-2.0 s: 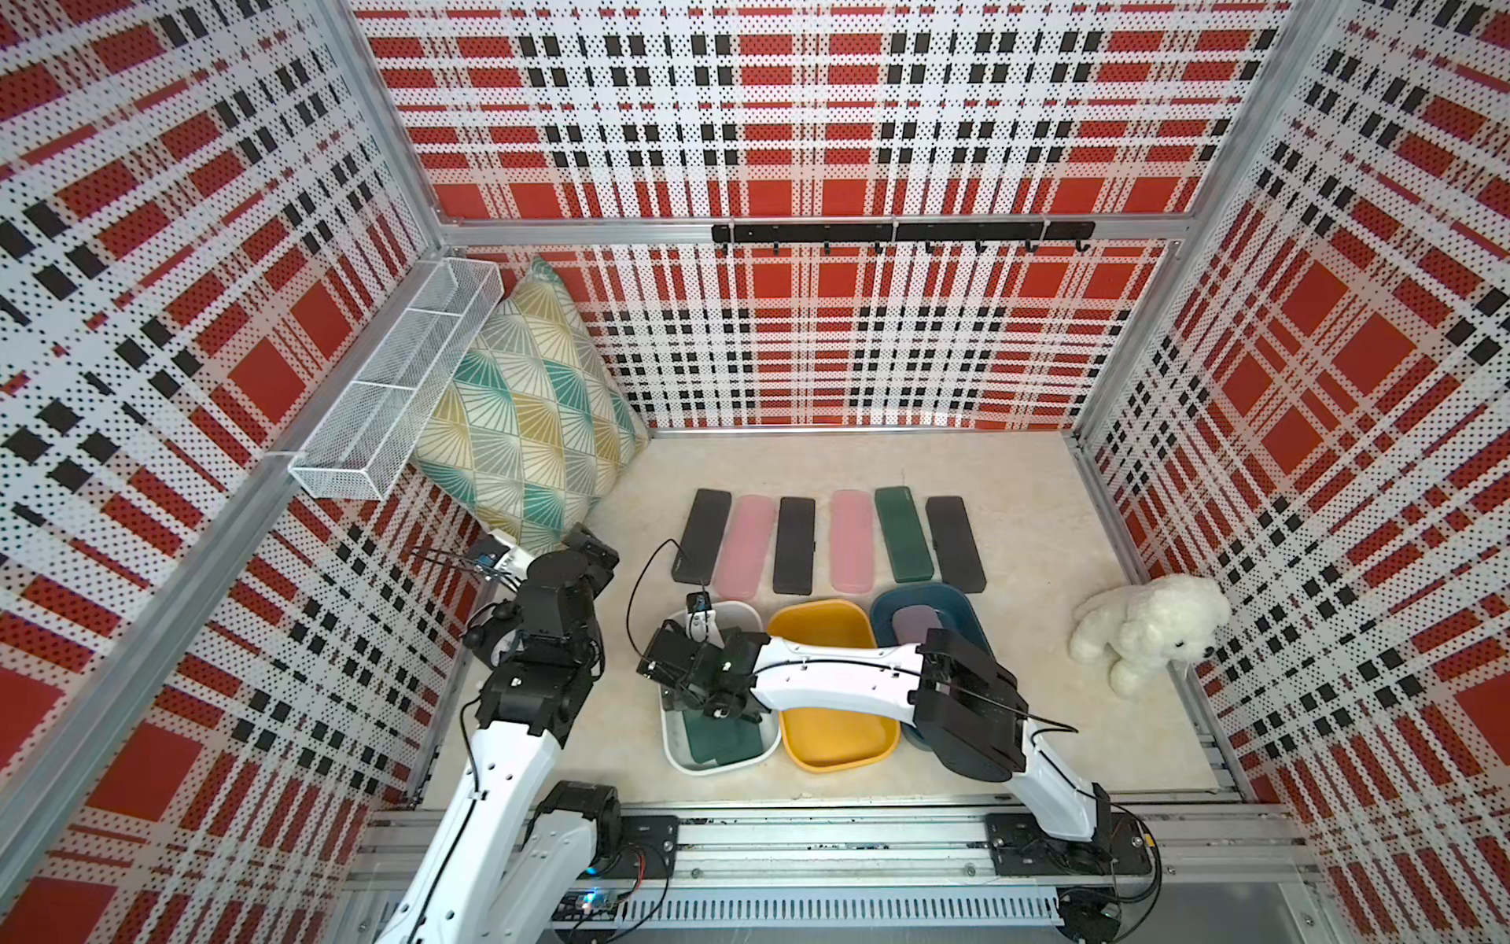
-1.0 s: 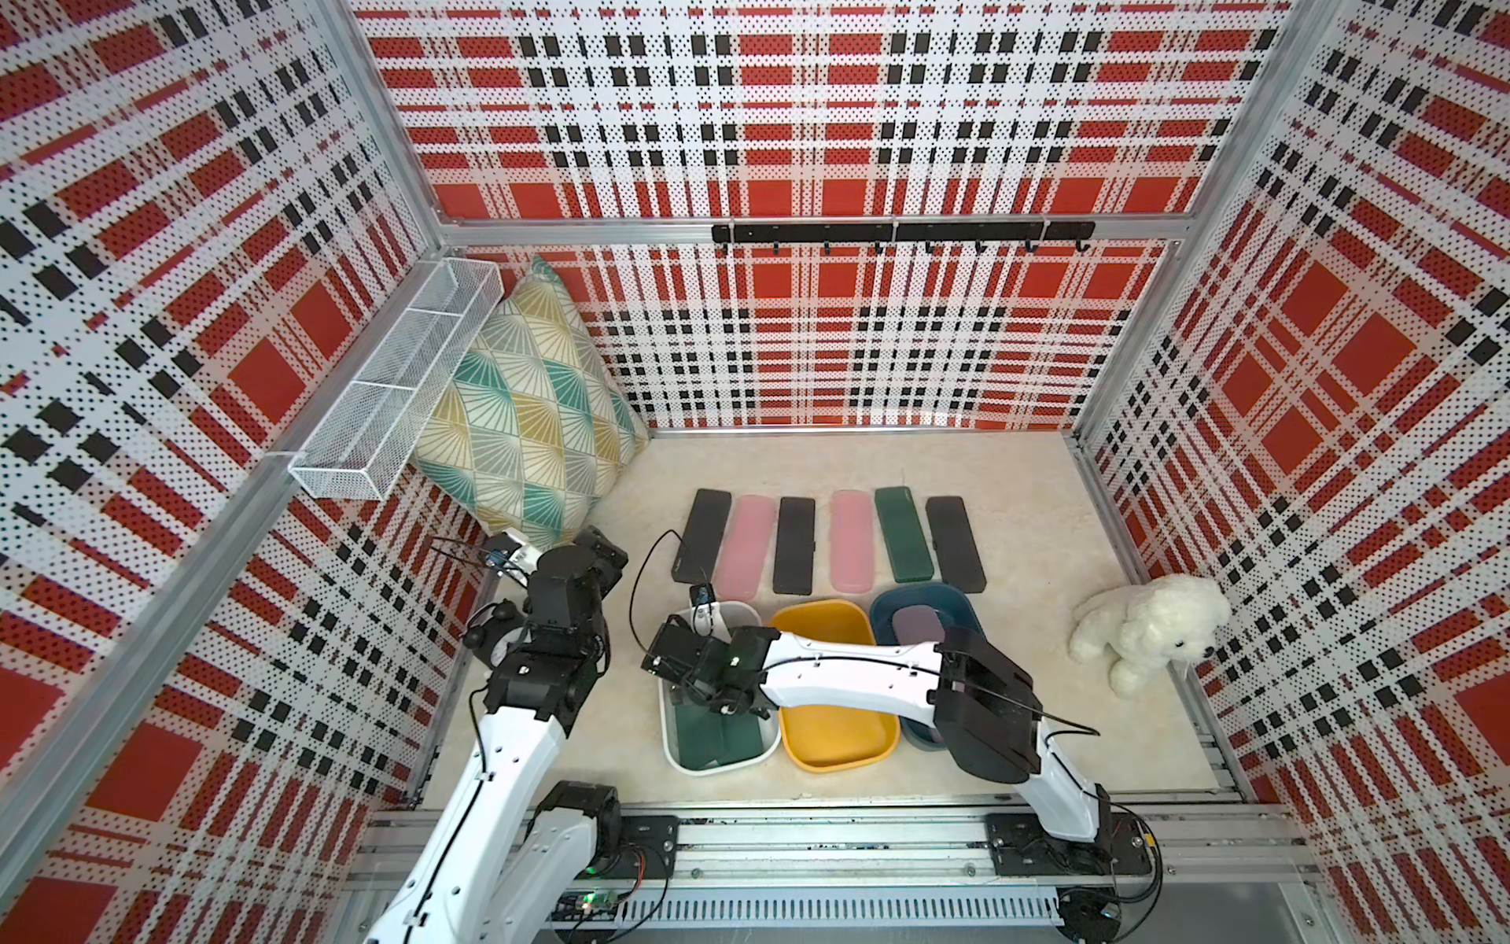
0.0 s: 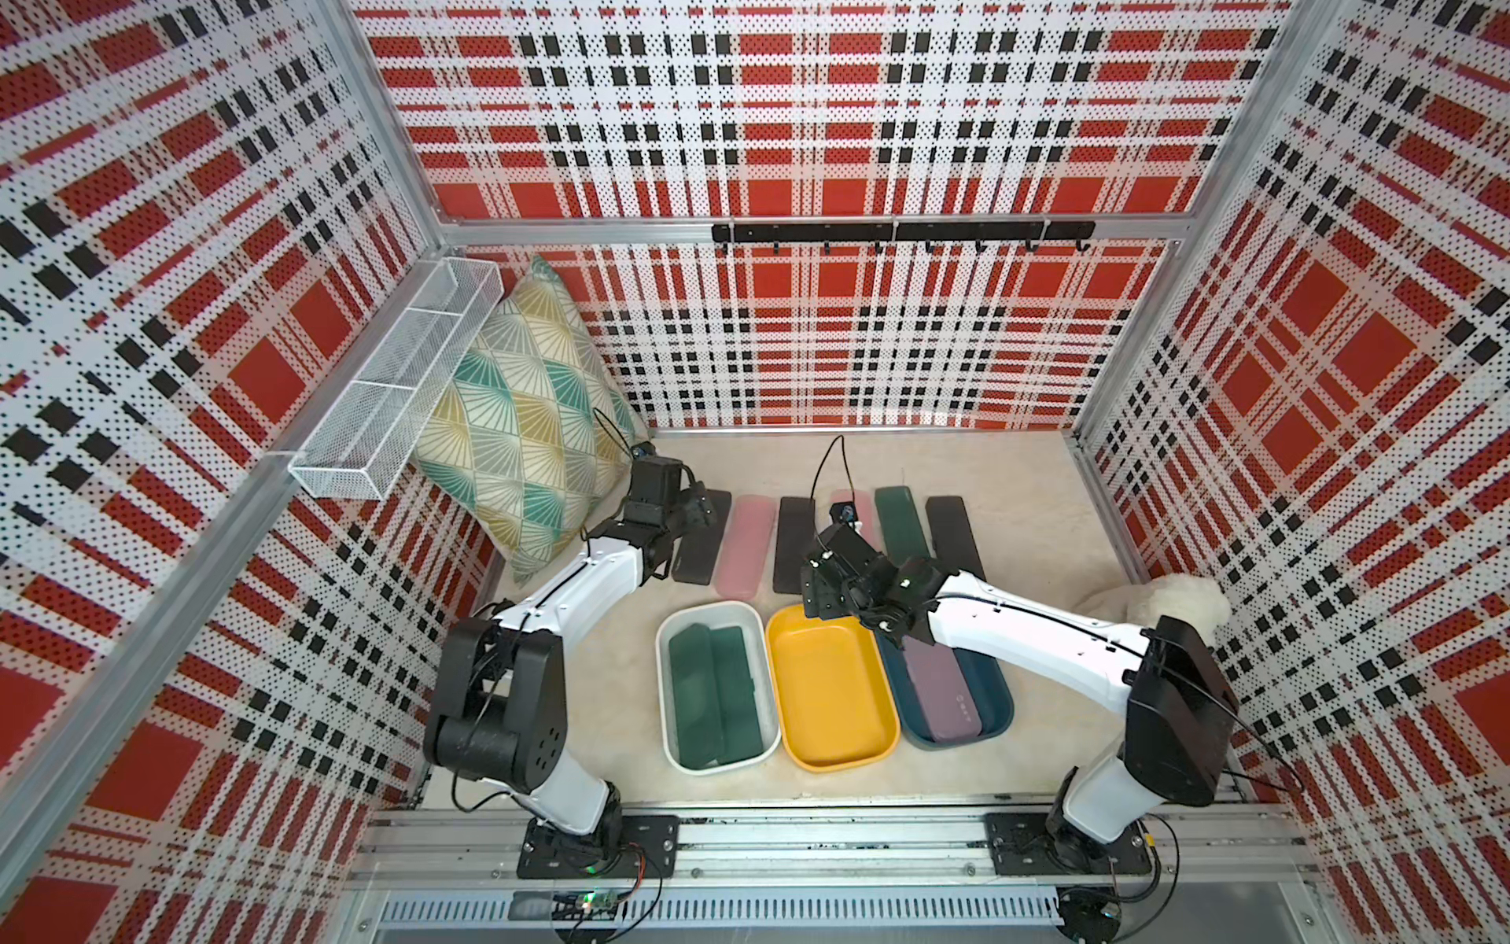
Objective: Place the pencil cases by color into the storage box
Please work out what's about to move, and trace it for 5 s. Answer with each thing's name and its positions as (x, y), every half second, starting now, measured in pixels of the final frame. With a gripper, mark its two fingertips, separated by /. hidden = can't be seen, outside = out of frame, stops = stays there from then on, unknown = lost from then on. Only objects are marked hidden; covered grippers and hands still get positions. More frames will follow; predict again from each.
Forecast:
black pencil case: (701, 536) (701, 536) (701, 536) (701, 536) (701, 536) (700, 536) (697, 536) (713, 519) (754, 501) (797, 532) (824, 593)
robot's left gripper: (661, 513)/(705, 498) (684, 492)/(727, 492) (682, 502)/(726, 506) (685, 518)/(728, 524) (687, 521)/(730, 528) (687, 528)/(729, 537) (683, 528)/(720, 534) (688, 510)/(726, 512) (729, 486)/(771, 485) (781, 510)/(827, 508) (801, 582)/(848, 577)
robot's right gripper: (808, 584)/(860, 576) (849, 572)/(901, 568) (849, 575)/(901, 570) (847, 575)/(899, 570) (846, 575)/(897, 570) (843, 579)/(894, 574) (843, 580)/(894, 575) (845, 584)/(896, 579) (881, 571)/(932, 569) (921, 562)/(973, 562) (918, 565)/(969, 563)

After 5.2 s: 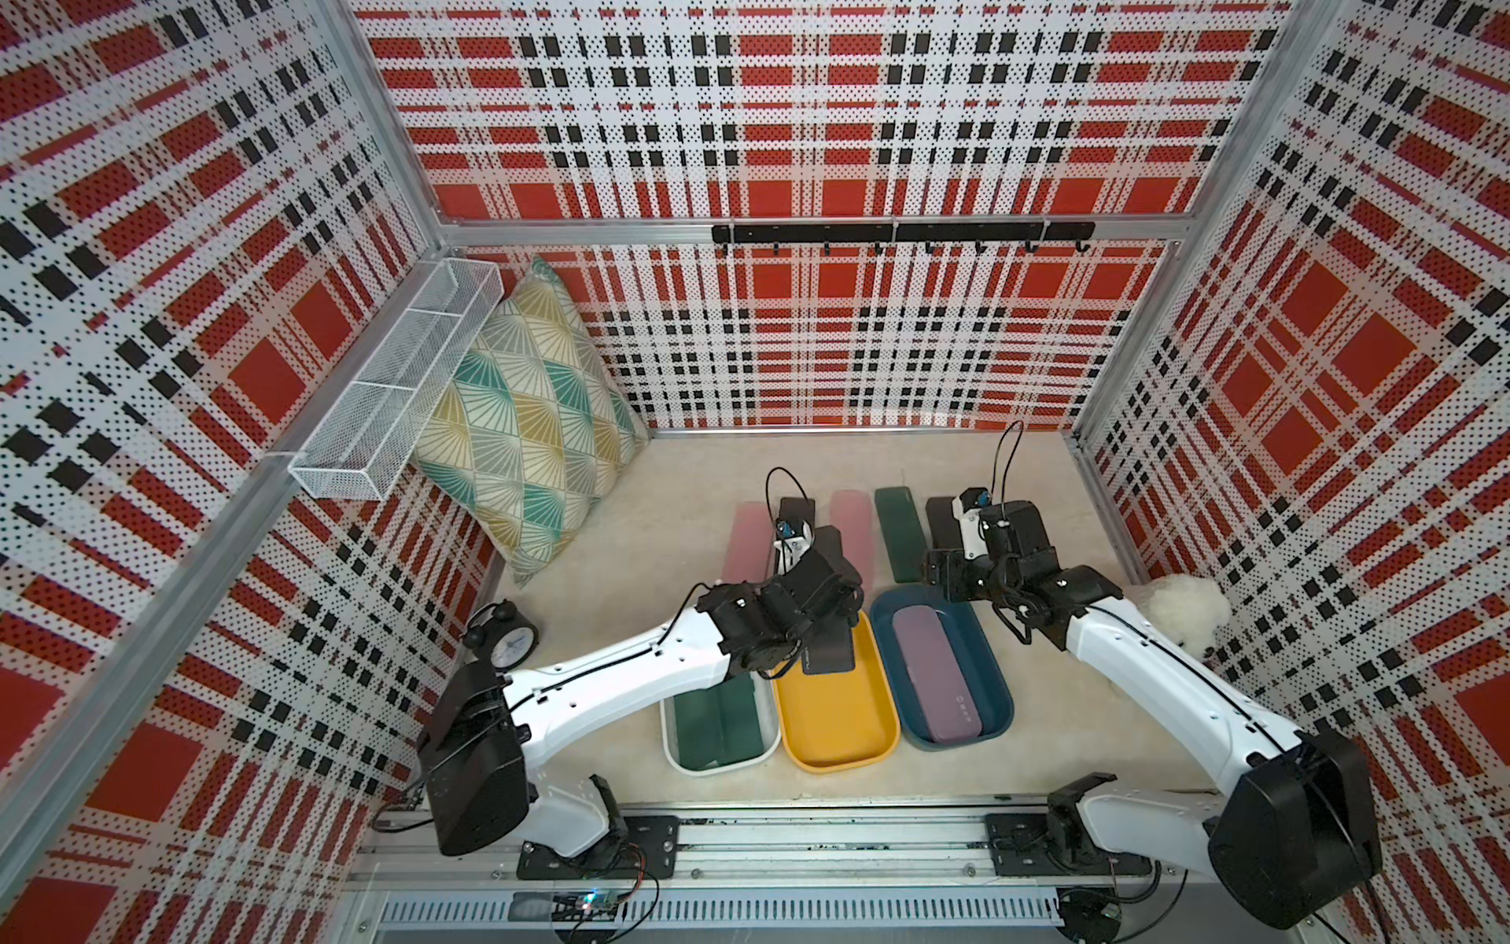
black pencil case: (826, 614) (836, 643) (844, 668) (845, 678) stops
robot's left gripper: (802, 596)/(849, 589) (816, 638)/(863, 628) (818, 652)/(863, 640) (821, 667)/(866, 656) stops

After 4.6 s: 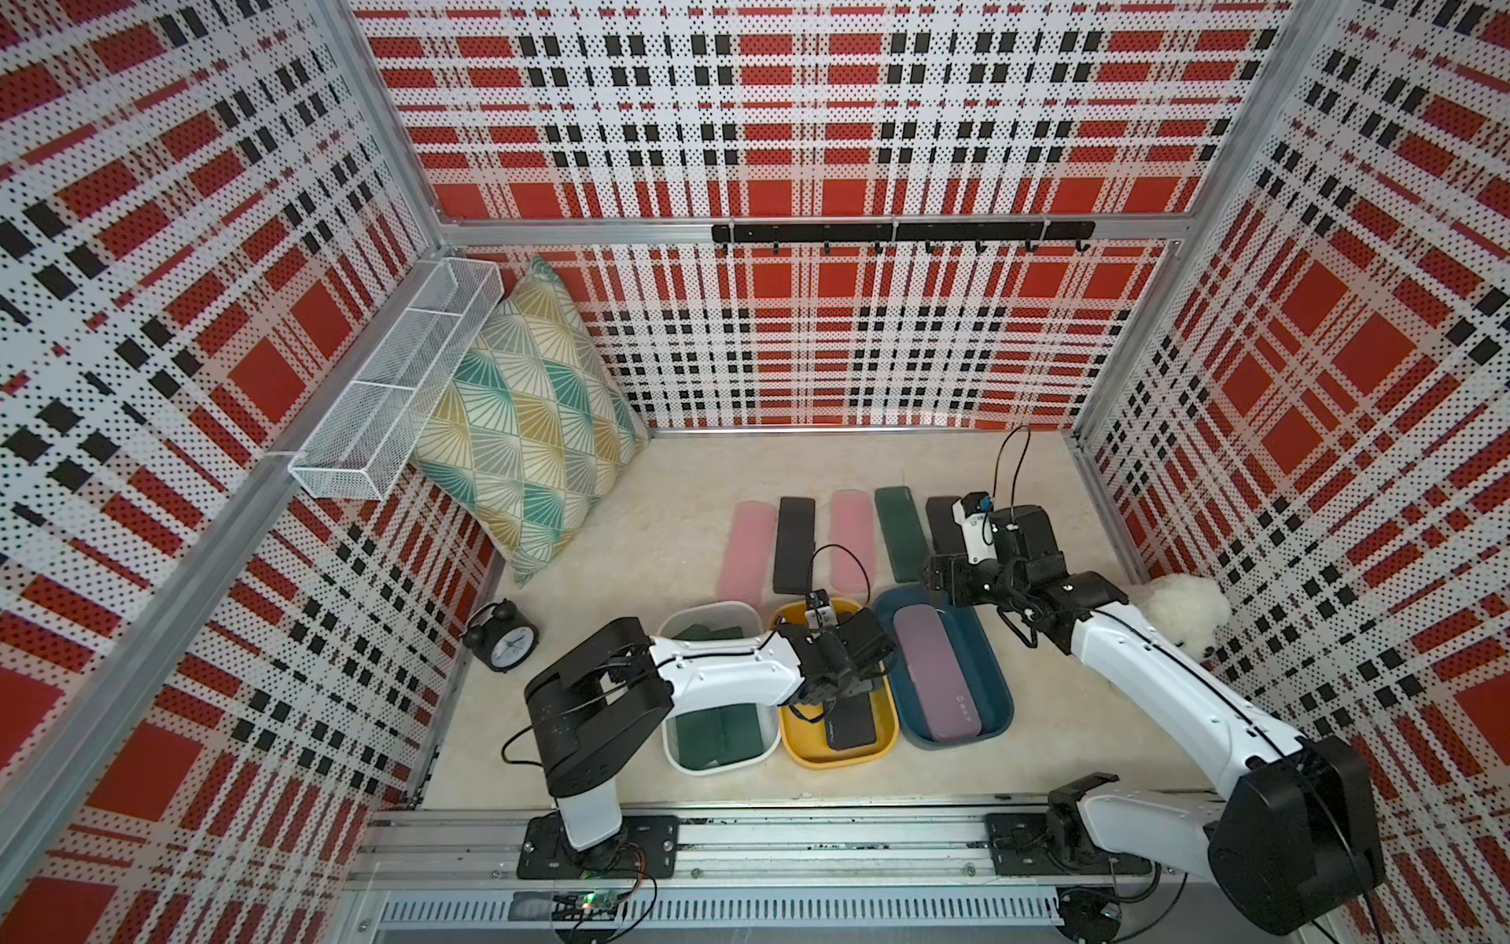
robot's left gripper: (822, 677)/(865, 667) (817, 676)/(873, 664) (814, 671)/(873, 659) (822, 641)/(882, 630) (770, 616)/(806, 606) (738, 625)/(739, 625) (743, 623)/(744, 623) (765, 624)/(766, 624) (770, 623)/(771, 623) (742, 585)/(764, 578) (709, 557)/(754, 540)
robot's right gripper: (918, 572)/(966, 567) (918, 574)/(966, 569) (918, 574)/(965, 569) (919, 575)/(967, 570) (923, 575)/(972, 571) (923, 567)/(972, 565) (922, 568)/(971, 566) (921, 569)/(971, 567) (921, 562)/(971, 560) (927, 527)/(976, 525) (932, 511)/(979, 509)

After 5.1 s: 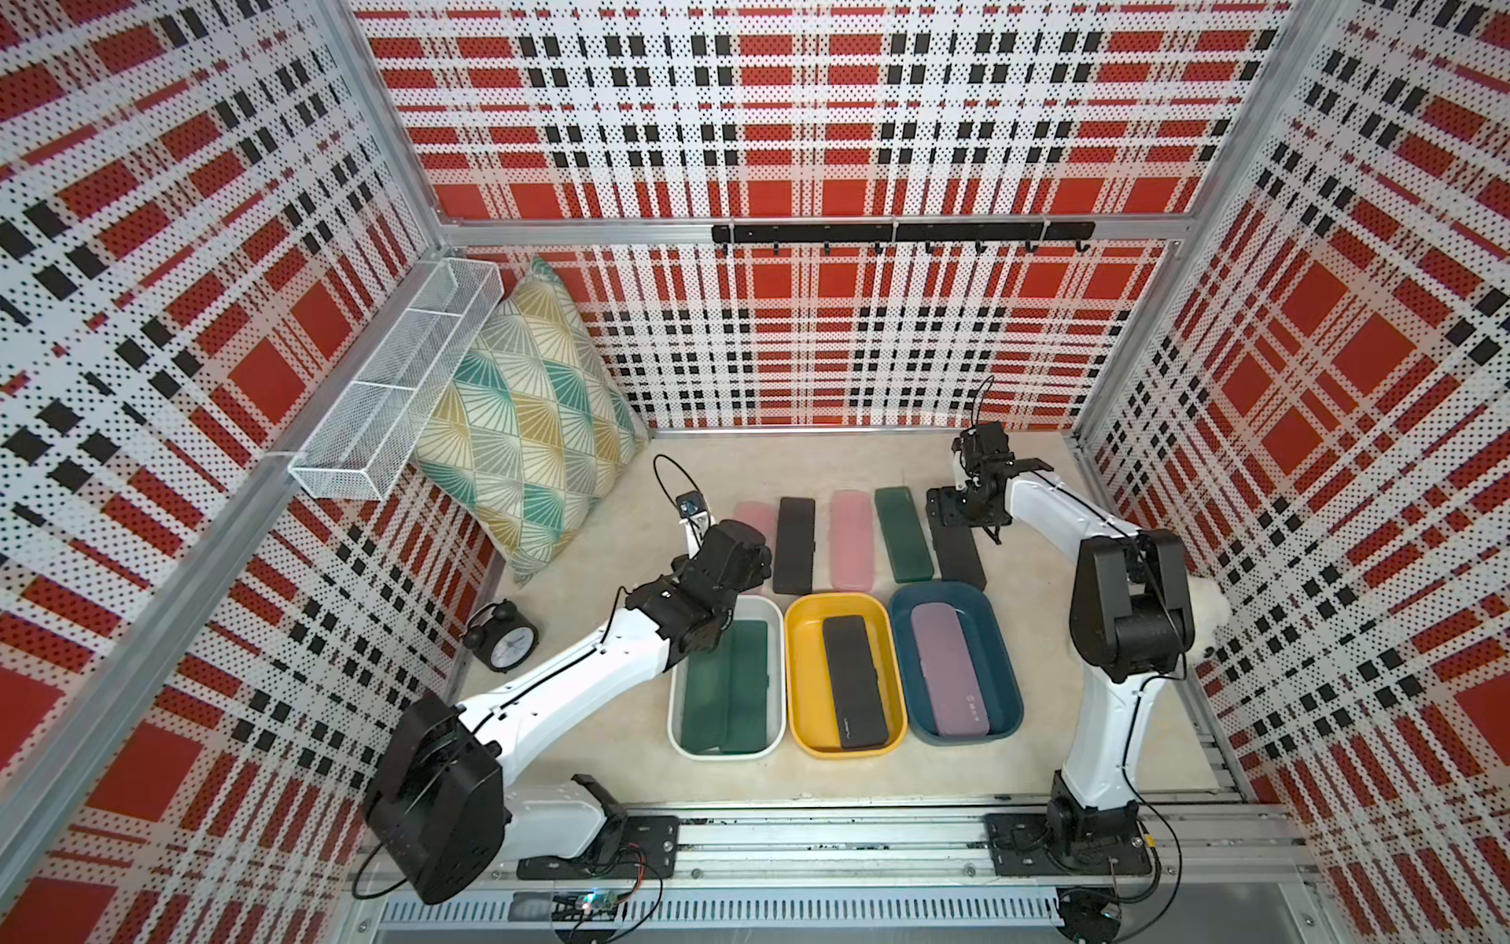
black pencil case: (956, 543) (956, 543) (956, 543) (958, 543) (966, 541) (968, 533) (969, 523) (952, 528) (901, 562) (858, 610) (842, 649)
robot's right gripper: (932, 515)/(979, 513) (935, 528)/(980, 526) (933, 540)/(976, 539) (935, 540)/(973, 540) (943, 542)/(982, 541) (959, 515)/(1001, 514) (965, 499)/(1010, 499) (931, 523)/(978, 520) (864, 562)/(911, 553) (823, 610)/(871, 601) (810, 645)/(857, 638)

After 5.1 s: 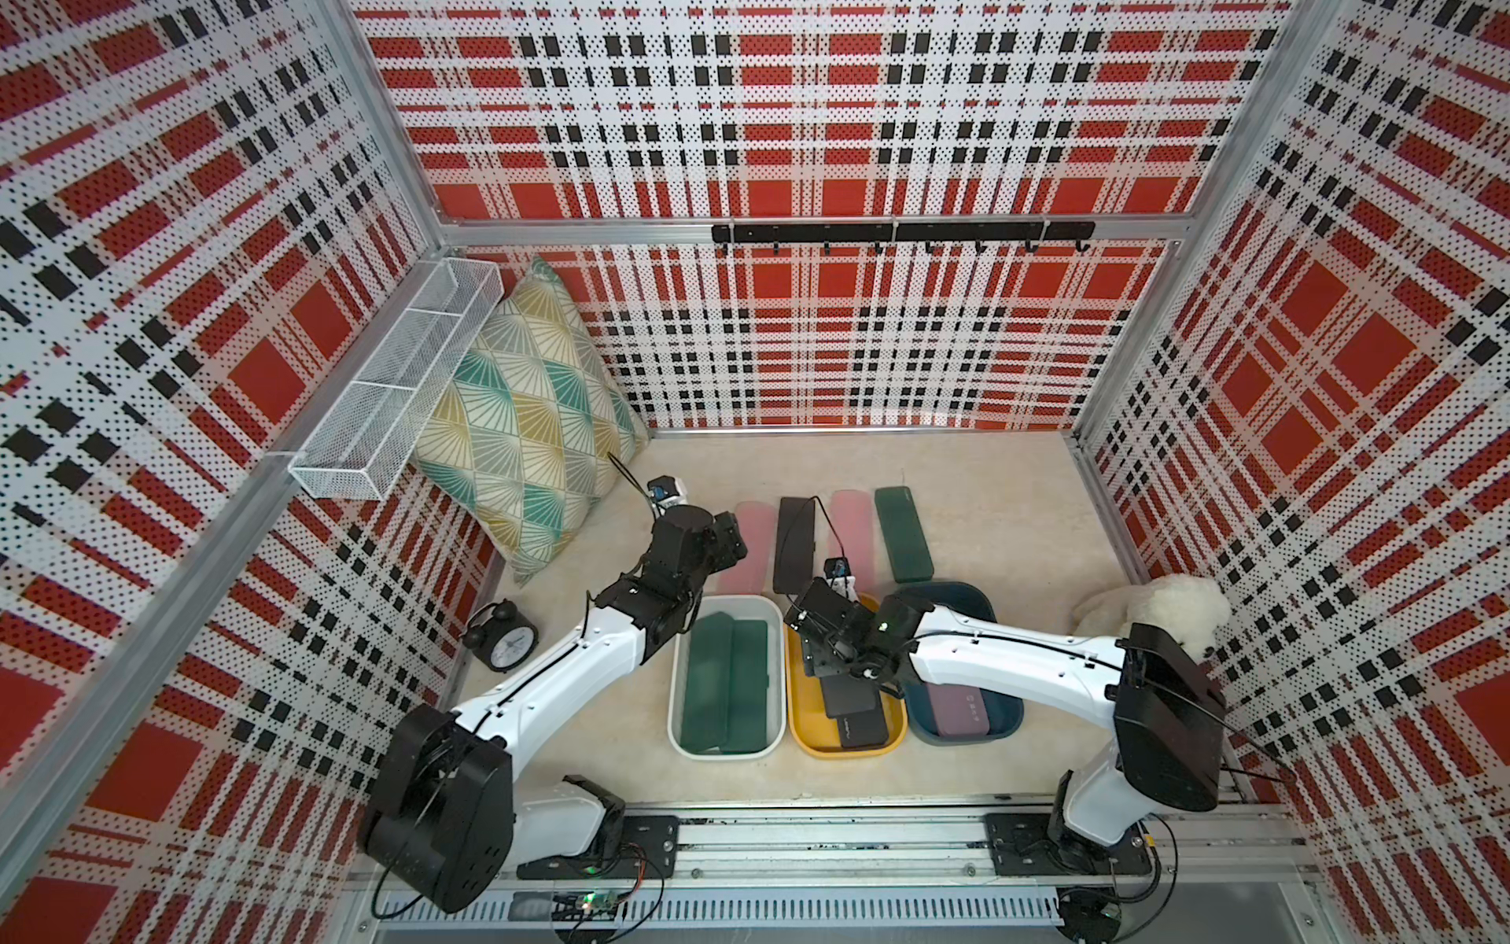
black pencil case: (840, 654) (833, 663) (828, 670) (828, 670) (828, 672) (826, 675) stops
robot's left gripper: (690, 535)/(733, 518) (686, 533)/(729, 516) (685, 531)/(727, 514) (684, 531)/(727, 514) (688, 530)/(730, 513) (688, 531)/(731, 514) (692, 530)/(735, 514) (714, 518)/(764, 507) (721, 506)/(771, 509) (717, 530)/(764, 542) (726, 541)/(772, 555)
robot's right gripper: (810, 646)/(857, 639) (804, 658)/(849, 652) (801, 666)/(846, 660) (801, 667)/(846, 661) (801, 670)/(849, 663) (800, 671)/(851, 663) (797, 668)/(849, 659) (804, 640)/(858, 631) (834, 607)/(887, 600) stops

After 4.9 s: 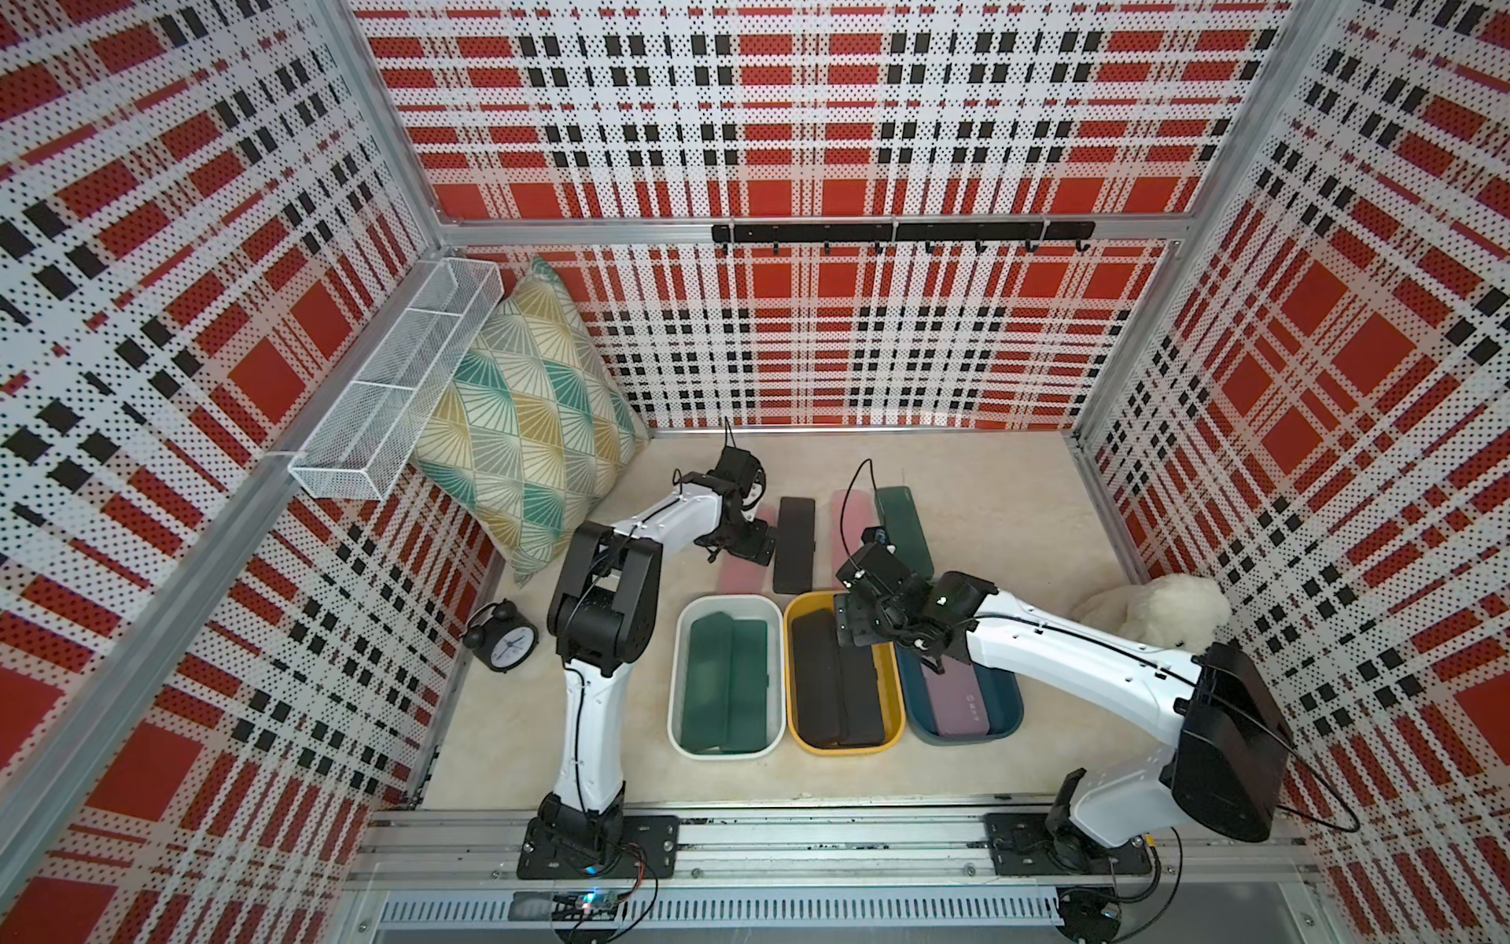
pink pencil case: (748, 552) (746, 550) (746, 550) (744, 548) (736, 543) (755, 520) (802, 512) (871, 555) (897, 607) (932, 668) (941, 658)
robot's left gripper: (725, 542)/(771, 556) (728, 543)/(773, 556) (725, 541)/(771, 553) (725, 541)/(764, 549) (713, 539)/(753, 544) (729, 497)/(772, 501) (775, 490)/(821, 495) (845, 524)/(893, 535) (876, 580)/(927, 589) (907, 631)/(960, 635) (917, 627)/(968, 623)
robot's right gripper: (841, 613)/(894, 606) (839, 613)/(892, 606) (838, 615)/(891, 607) (840, 618)/(892, 611) (862, 598)/(915, 593) (907, 594)/(961, 594) (948, 584)/(1002, 588) (969, 573)/(1022, 578) (990, 568)/(1044, 577) (1006, 561)/(1061, 573) (1008, 564)/(1062, 576)

